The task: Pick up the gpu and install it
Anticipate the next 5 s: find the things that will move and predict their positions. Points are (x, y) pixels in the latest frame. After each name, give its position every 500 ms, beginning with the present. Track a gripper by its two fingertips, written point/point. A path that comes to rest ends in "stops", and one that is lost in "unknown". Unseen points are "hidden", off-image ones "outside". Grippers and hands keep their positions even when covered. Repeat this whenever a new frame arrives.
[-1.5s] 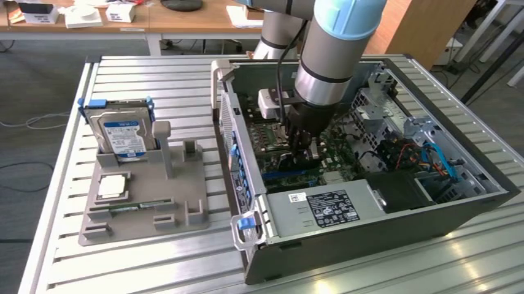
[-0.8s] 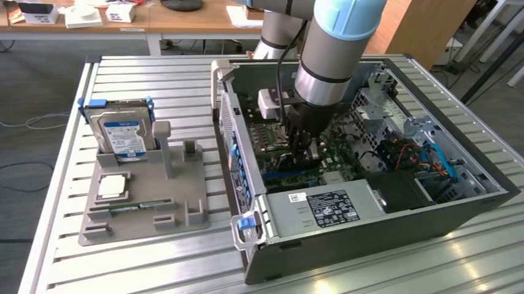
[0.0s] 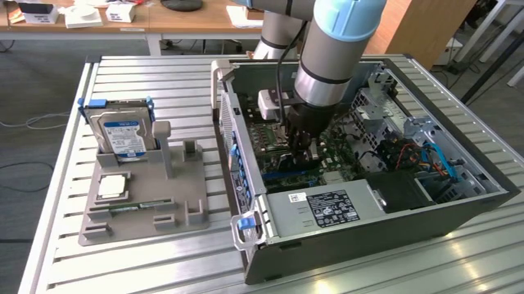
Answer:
gripper: (291, 158)/(293, 165) (290, 159)/(293, 166) (290, 159)/(293, 166) (290, 158)/(293, 166) (290, 156)/(294, 168) (290, 155)/(294, 168) (291, 152)/(295, 165) (292, 148)/(297, 160) (293, 143)/(298, 156) (295, 139)/(300, 152) (295, 138)/(300, 151)

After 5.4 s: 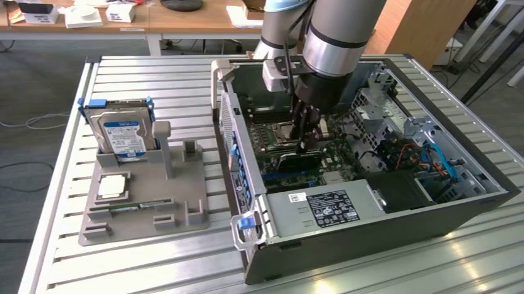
gripper: (295, 138)/(300, 151) (295, 138)/(300, 151) (296, 140)/(299, 150) (297, 144)/(298, 146) (297, 145)/(298, 145) (297, 145)/(297, 145) (295, 145)/(296, 145) (295, 145)/(296, 145) (295, 145)/(296, 145) (294, 145)/(294, 146) (286, 146)/(286, 147)

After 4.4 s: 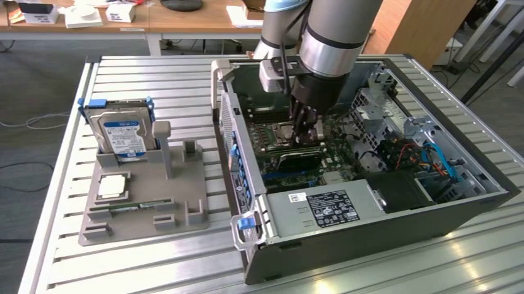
gripper: (295, 145)/(295, 146) (288, 146)/(288, 146) (283, 147)/(283, 147) (282, 146)/(282, 146) (279, 146)/(279, 146) (277, 147)/(277, 147) (276, 147)/(277, 147) stops

